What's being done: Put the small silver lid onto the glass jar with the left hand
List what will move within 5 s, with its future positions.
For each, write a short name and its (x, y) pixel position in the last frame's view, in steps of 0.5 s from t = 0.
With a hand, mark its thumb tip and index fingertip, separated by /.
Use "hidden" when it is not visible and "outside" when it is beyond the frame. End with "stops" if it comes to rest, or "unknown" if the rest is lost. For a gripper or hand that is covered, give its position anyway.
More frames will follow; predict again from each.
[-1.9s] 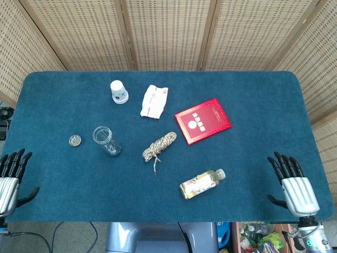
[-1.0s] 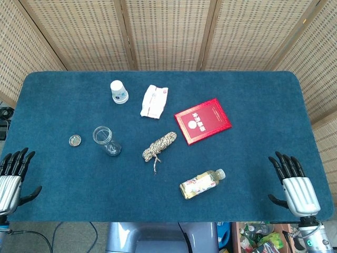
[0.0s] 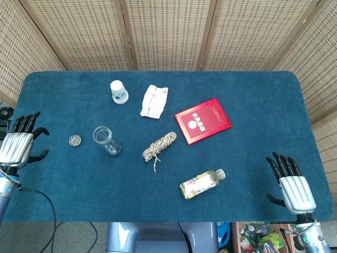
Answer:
left robot hand: (48, 150)/(49, 134) (55, 142)/(56, 131) (61, 141)/(63, 132) (65, 141)/(67, 134) (67, 142)/(68, 135) (71, 141)/(73, 135) stops

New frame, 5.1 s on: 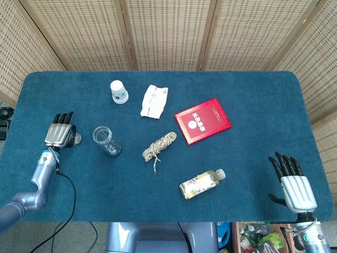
small silver lid: (75, 139) (74, 135) (73, 132) (82, 132) (95, 130) (103, 132) (102, 133) stops
left robot hand: (74, 139)/(74, 135) (72, 135)/(73, 132) (71, 132)/(72, 130) (79, 131)/(80, 128) (93, 129)/(95, 127) (101, 130)/(102, 128) (100, 132)/(102, 129) (99, 132)/(101, 128) (99, 131)/(103, 123) (95, 131)/(101, 116) (76, 147)/(80, 121)
right robot hand: (269, 195)/(269, 157) (269, 195)/(269, 157) (269, 195)/(269, 157) (269, 195)/(270, 157) (270, 195)/(271, 157) (271, 195)/(272, 157) (271, 195)/(272, 157) (271, 195)/(272, 157) (271, 194)/(272, 157) (271, 194)/(273, 156) (273, 192)/(276, 154)

